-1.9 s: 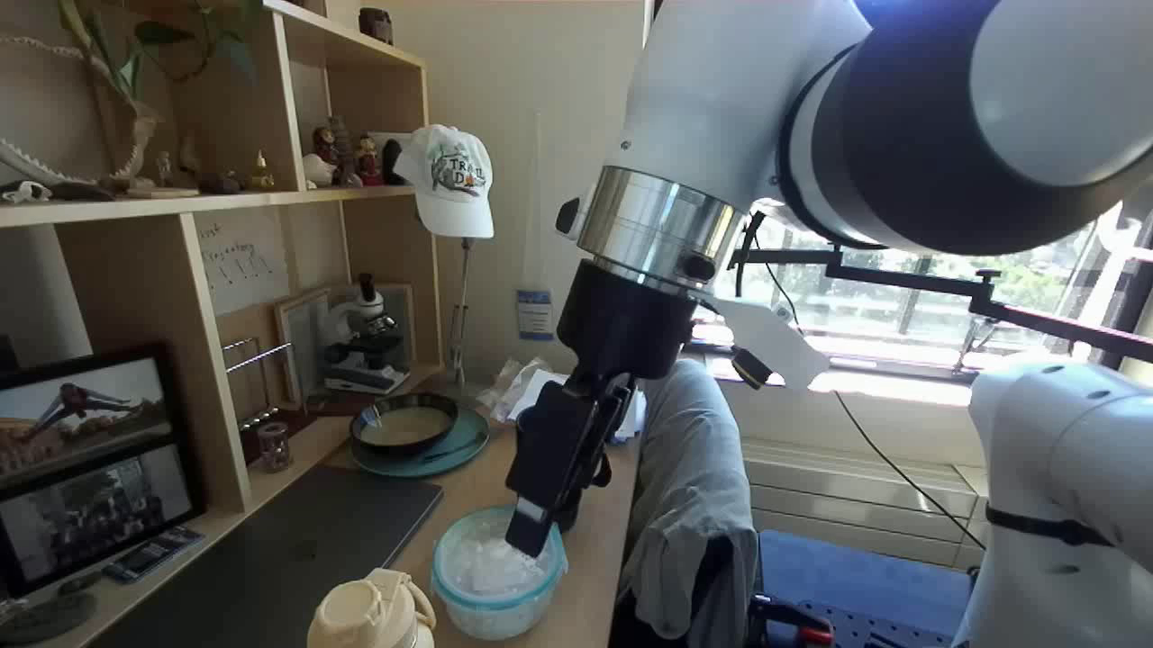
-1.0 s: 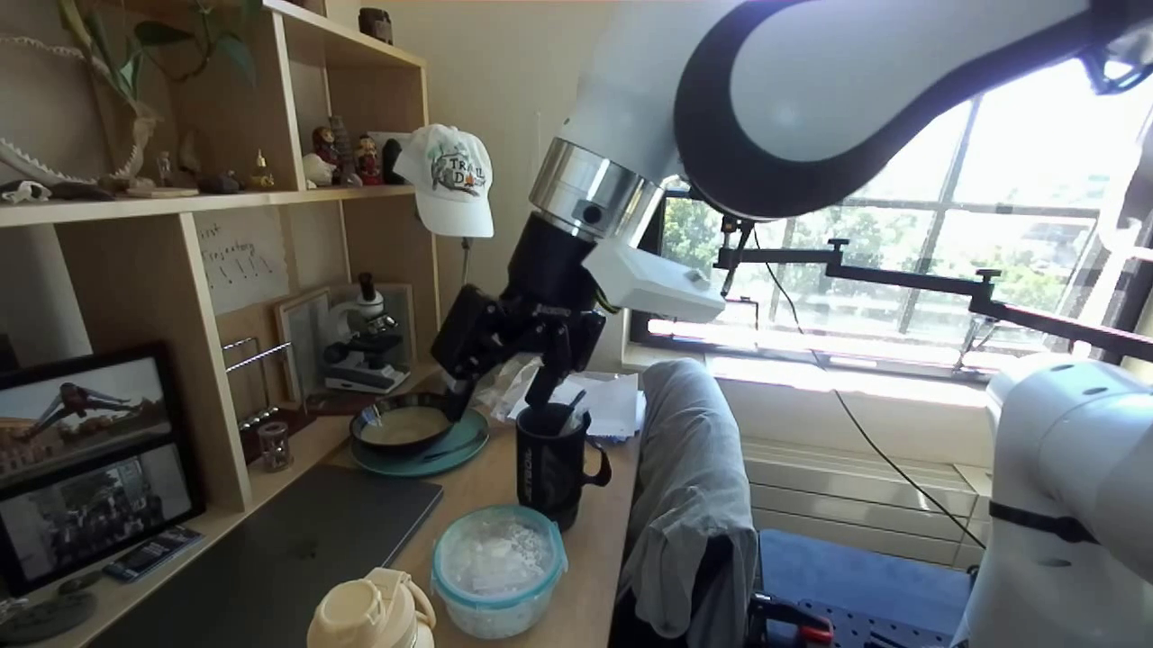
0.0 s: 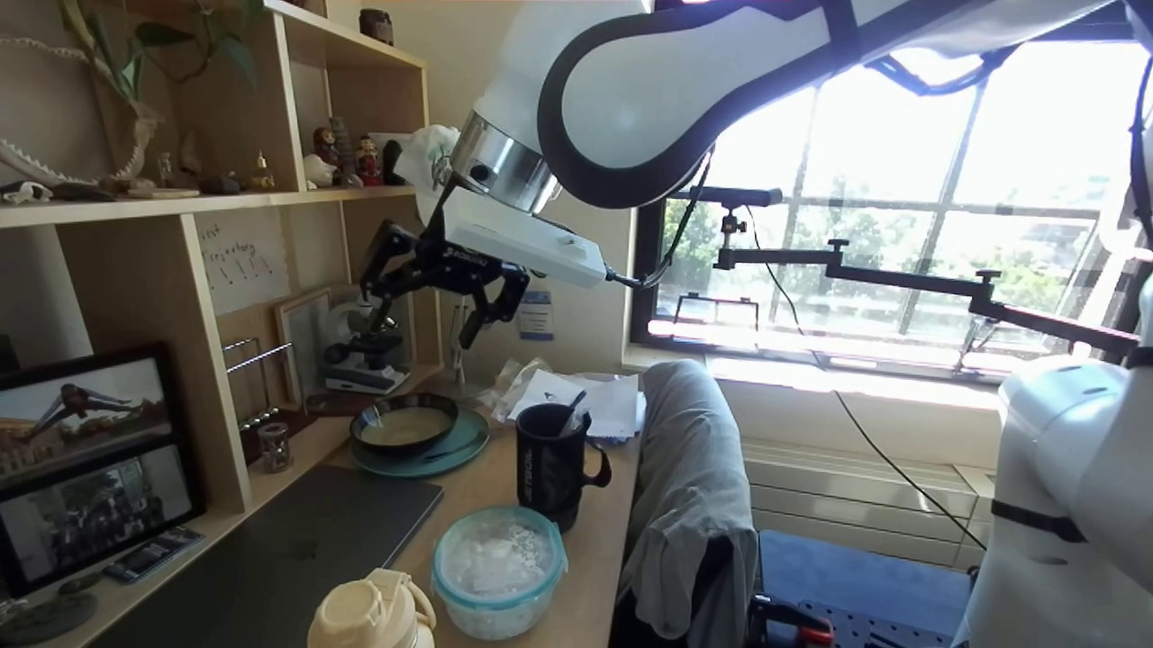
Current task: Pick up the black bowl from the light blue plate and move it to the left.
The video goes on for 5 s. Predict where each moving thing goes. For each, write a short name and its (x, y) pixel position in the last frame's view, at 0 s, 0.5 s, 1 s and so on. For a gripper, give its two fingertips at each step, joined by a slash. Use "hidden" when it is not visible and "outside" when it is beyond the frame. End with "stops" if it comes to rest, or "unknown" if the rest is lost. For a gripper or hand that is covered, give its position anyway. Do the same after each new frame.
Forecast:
gripper: (458, 340)/(376, 325) (456, 337)/(383, 319) (451, 326)/(392, 308) (454, 328)/(402, 310) (463, 347)/(416, 329) (465, 375)/(422, 357) (473, 403)/(431, 384) (477, 422)/(436, 402) (471, 423)/(432, 403) (463, 421)/(424, 400) (461, 407)/(423, 385)

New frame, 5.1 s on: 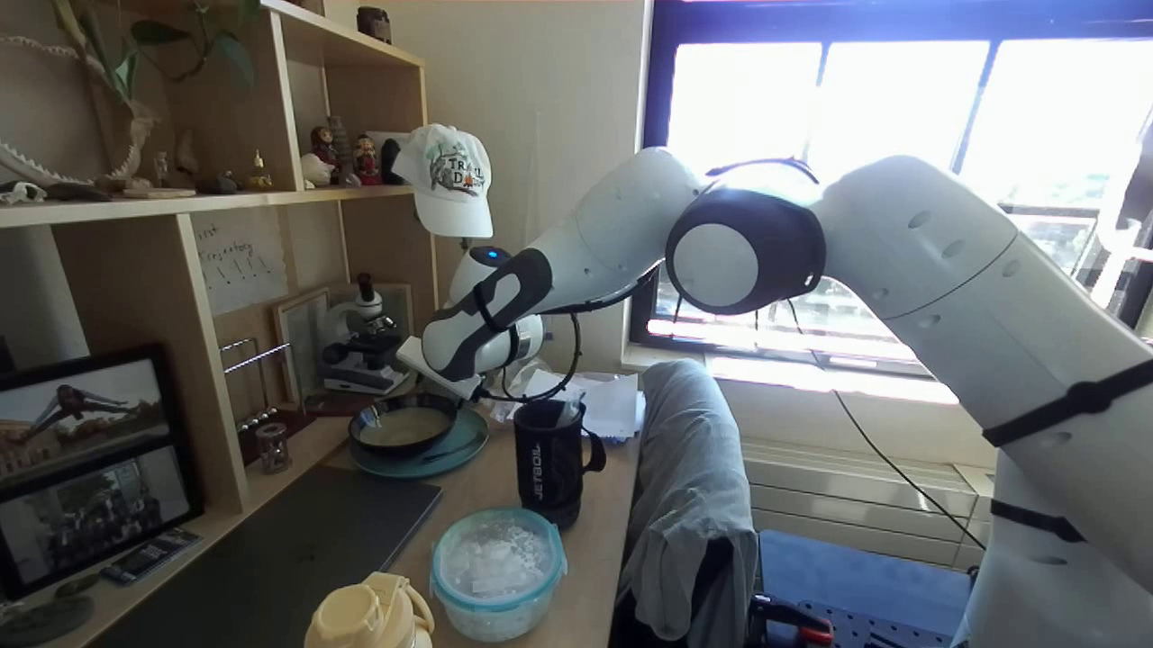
black bowl with cream interior: (404, 425) (404, 425) (404, 425) (404, 425) (404, 425) (404, 425) (404, 425) (402, 426) (396, 429) (387, 426) (376, 420)
gripper: (460, 403)/(422, 381) (450, 375)/(412, 351) (458, 374)/(417, 354) (470, 379)/(427, 366) (472, 384)/(427, 376) (463, 402)/(419, 394) (468, 430)/(424, 422) (460, 439)/(441, 436) (450, 433)/(444, 432) (441, 419)/(437, 418) (431, 406)/(427, 405)

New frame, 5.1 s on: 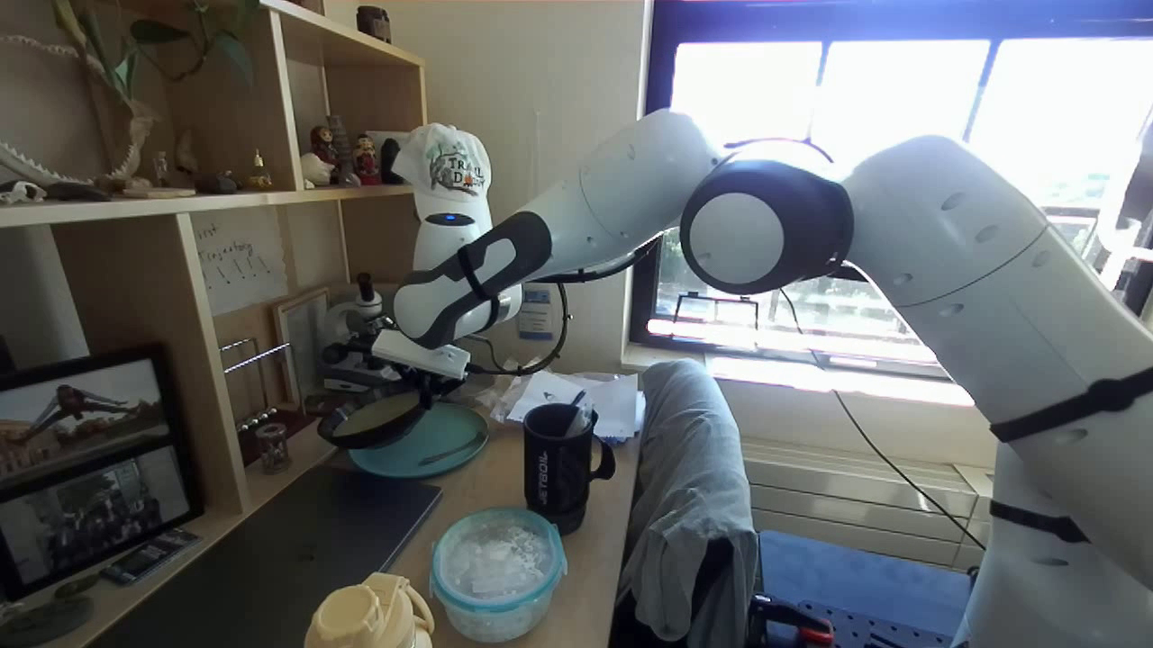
black bowl with cream interior: (375, 419) (320, 438) (260, 464) (187, 545) (155, 623) (151, 646) hidden hidden hidden hidden hidden
gripper: (429, 404)/(425, 403) (405, 401)/(400, 399) (352, 434)/(345, 433) (303, 492)/(295, 492) (276, 573)/(268, 574) (256, 628)/(248, 630) outside outside (262, 626)/(196, 646) (303, 488)/(221, 499) (358, 392)/(287, 387)

